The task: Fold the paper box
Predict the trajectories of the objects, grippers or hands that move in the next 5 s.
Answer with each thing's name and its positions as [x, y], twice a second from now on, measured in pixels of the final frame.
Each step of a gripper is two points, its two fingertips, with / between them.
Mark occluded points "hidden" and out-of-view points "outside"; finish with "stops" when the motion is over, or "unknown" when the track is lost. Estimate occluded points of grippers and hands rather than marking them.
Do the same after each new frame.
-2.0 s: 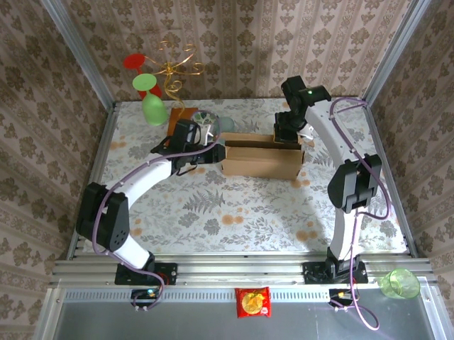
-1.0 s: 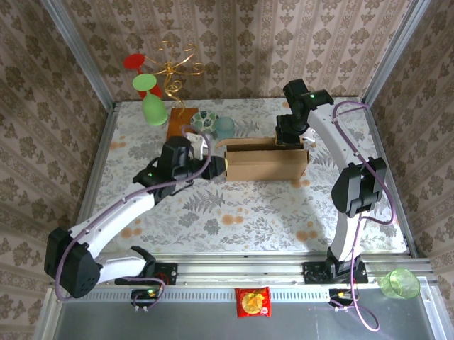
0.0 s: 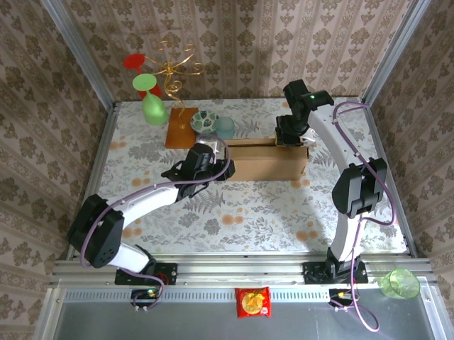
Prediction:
robot's left gripper: [224, 166]/[233, 165] [222, 162]/[230, 162] [217, 162]/[227, 162] [200, 143]/[212, 143] [215, 145]/[225, 149] [221, 150]/[226, 153] [222, 149]/[223, 150] [224, 149]/[224, 149] stops

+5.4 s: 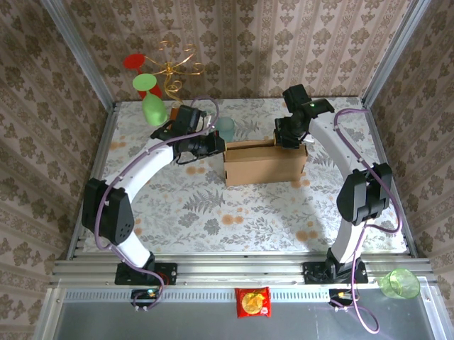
robot's right gripper: [275, 143]/[275, 143] [275, 142]/[275, 142] [275, 141]/[277, 148] [294, 112]/[301, 124] [318, 133]/[324, 133] [311, 140]/[319, 134] [306, 139]/[311, 135] [307, 140]/[311, 135] [309, 137]/[309, 137] [306, 139]/[307, 139] [307, 144]/[307, 144]

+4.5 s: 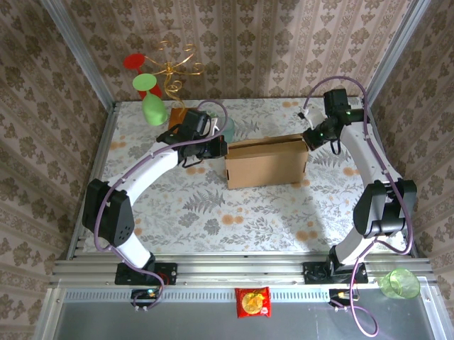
brown cardboard box: [267, 162] [266, 166] [263, 166] [262, 166] [261, 166] [261, 166] [258, 163] [253, 158] [248, 154] [244, 149] [241, 145]
robot's left gripper: [227, 151]/[227, 151] [225, 154]/[228, 154] [221, 156]/[228, 155] [214, 159]/[222, 157] [208, 161]/[215, 159] [239, 182]/[245, 184] [250, 171]/[256, 174] [253, 168]/[260, 171] [259, 165]/[266, 168] [260, 162]/[268, 165] [259, 157]/[266, 159]
robot's right gripper: [306, 139]/[306, 139] [307, 144]/[307, 144] [303, 144]/[303, 144] [302, 144]/[302, 144] [301, 144]/[301, 144] [301, 144]/[301, 144] [300, 145]/[300, 145] [295, 146]/[295, 146] [291, 149]/[291, 149] [286, 147]/[286, 147] [282, 143]/[282, 143]

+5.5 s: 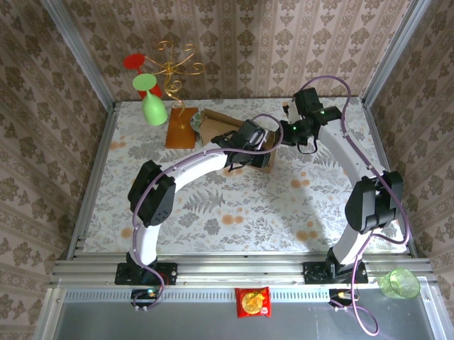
brown cardboard box: [238, 140] [236, 139] [233, 138] [231, 137] [229, 137] [227, 139] [226, 141] [225, 142] [225, 142] [228, 145] [232, 147]
robot's left gripper: [259, 157]/[266, 159] [258, 154]/[263, 156] [257, 153]/[263, 154] [256, 151]/[262, 152] [256, 150]/[261, 151] [255, 151]/[260, 152] [229, 140]/[236, 138] [185, 116]/[194, 110] [189, 120]/[197, 116] [190, 130]/[196, 127] [192, 139]/[198, 137]
robot's right gripper: [276, 140]/[276, 140] [273, 136]/[273, 136] [270, 134]/[271, 134] [269, 131]/[269, 131] [267, 130]/[268, 130] [265, 135]/[265, 135] [263, 141]/[264, 141] [262, 141]/[262, 141] [261, 142]/[262, 142] [262, 145]/[263, 145] [259, 153]/[267, 151]

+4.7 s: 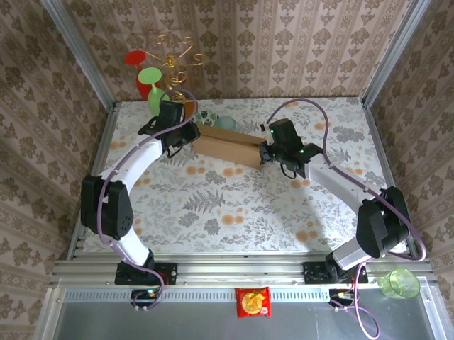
brown cardboard box: [229, 146] [234, 148] [238, 159] [242, 162] [245, 165] [246, 172] [245, 183] [244, 189] stops
translucent teal cup: [226, 129] [230, 123] [232, 120] [235, 119] [238, 118] stops
robot's left gripper: [190, 136]/[196, 133] [196, 149]/[202, 146] [197, 173]/[204, 168] [218, 171]/[223, 163] [223, 168]/[226, 161] [225, 177]/[228, 170] [218, 192]/[223, 184] [196, 182]/[201, 175] [207, 173]/[211, 167] [208, 176]/[212, 168] [218, 198]/[225, 191]
robot's right gripper: [263, 147]/[264, 147] [262, 152]/[273, 151] [272, 145]/[281, 147] [260, 130]/[267, 133] [255, 140]/[260, 143] [259, 156]/[264, 159] [259, 169]/[264, 173] stops

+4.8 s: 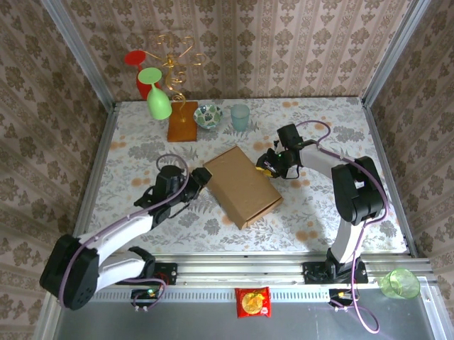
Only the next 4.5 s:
brown cardboard box: [242, 187] [242, 188] [246, 187] [250, 184] [252, 182] stops
robot's left gripper: [205, 182]/[211, 174] [235, 217]/[244, 210] [250, 216]/[258, 210] [246, 211]/[253, 205] [240, 205]/[243, 202] [241, 204]/[242, 203] [221, 182]/[239, 172] [132, 179]/[158, 167] [130, 176]/[154, 171] [134, 166]/[158, 164]
robot's right gripper: [257, 168]/[263, 172] [257, 169]/[263, 174] [260, 167]/[264, 171] [266, 166]/[269, 171] [272, 171]/[276, 177] [273, 171]/[276, 177] [293, 156]/[305, 165] [317, 171]/[344, 177] [308, 161]/[332, 163] [303, 158]/[327, 159]

